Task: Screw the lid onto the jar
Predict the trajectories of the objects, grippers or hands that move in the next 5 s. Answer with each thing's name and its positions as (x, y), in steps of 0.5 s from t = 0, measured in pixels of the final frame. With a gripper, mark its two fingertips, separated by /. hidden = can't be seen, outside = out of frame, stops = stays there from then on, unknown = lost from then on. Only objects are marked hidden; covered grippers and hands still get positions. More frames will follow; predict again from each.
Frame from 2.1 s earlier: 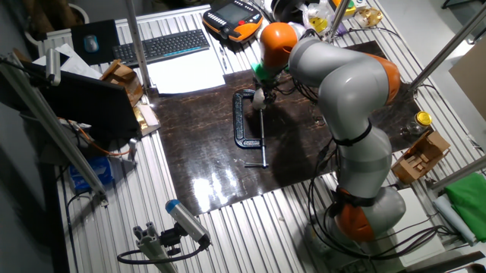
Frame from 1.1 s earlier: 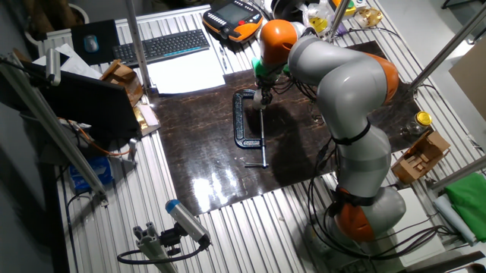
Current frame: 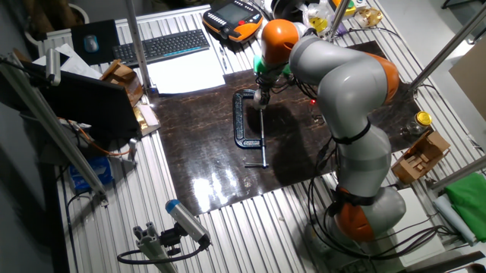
gripper: (260, 90)/(261, 103) (261, 89)/(261, 104) (262, 87)/(264, 104) (261, 88)/(266, 104) (260, 88)/(268, 103) (259, 88)/(269, 103) (258, 88)/(269, 102) (256, 88)/(270, 101) stops

